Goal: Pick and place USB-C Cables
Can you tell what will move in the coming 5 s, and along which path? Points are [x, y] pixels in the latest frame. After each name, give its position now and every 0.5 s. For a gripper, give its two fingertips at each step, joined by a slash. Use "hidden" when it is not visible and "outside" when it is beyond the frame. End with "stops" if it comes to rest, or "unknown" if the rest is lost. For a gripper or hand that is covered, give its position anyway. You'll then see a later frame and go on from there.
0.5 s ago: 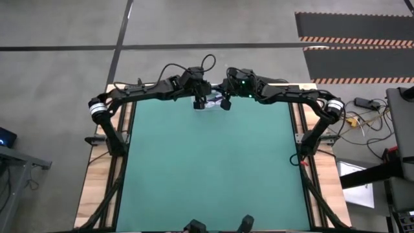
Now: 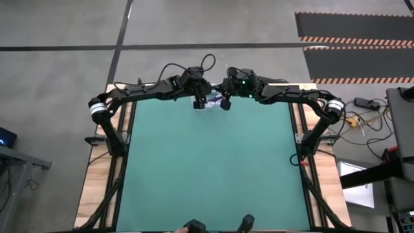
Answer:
left gripper: [210, 89]/[208, 95] [204, 84]/[204, 90] [198, 79]/[199, 86] [194, 76]/[196, 83] [193, 77]/[195, 83] [193, 77]/[195, 83] [193, 77]/[195, 83] [193, 77]/[195, 83] [193, 82]/[195, 88] [191, 100]/[192, 107] [183, 114]/[183, 121]
right gripper: [209, 87]/[209, 89] [207, 88]/[207, 90] [204, 89]/[205, 91] [203, 90]/[203, 92] [202, 90]/[203, 92] [202, 90]/[203, 92] [203, 90]/[204, 92] [206, 90]/[208, 94] [209, 90]/[212, 96] [210, 95]/[212, 102] [223, 102]/[223, 108]

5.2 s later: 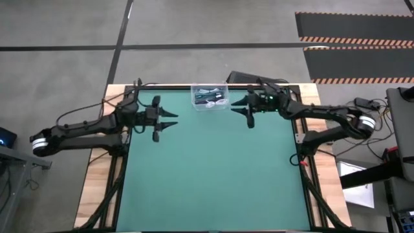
left gripper: [179, 116]/[179, 122] [170, 123]/[170, 128] [162, 130]/[162, 133] [157, 135]/[157, 137] stops
right gripper: [230, 104]/[230, 109] [241, 109]/[241, 113] [251, 114]/[251, 117] [260, 117]/[260, 119] [267, 119]/[267, 122] [269, 122]/[269, 124] [266, 123]/[266, 126] [263, 124]/[263, 126] [263, 129]/[263, 132] stops

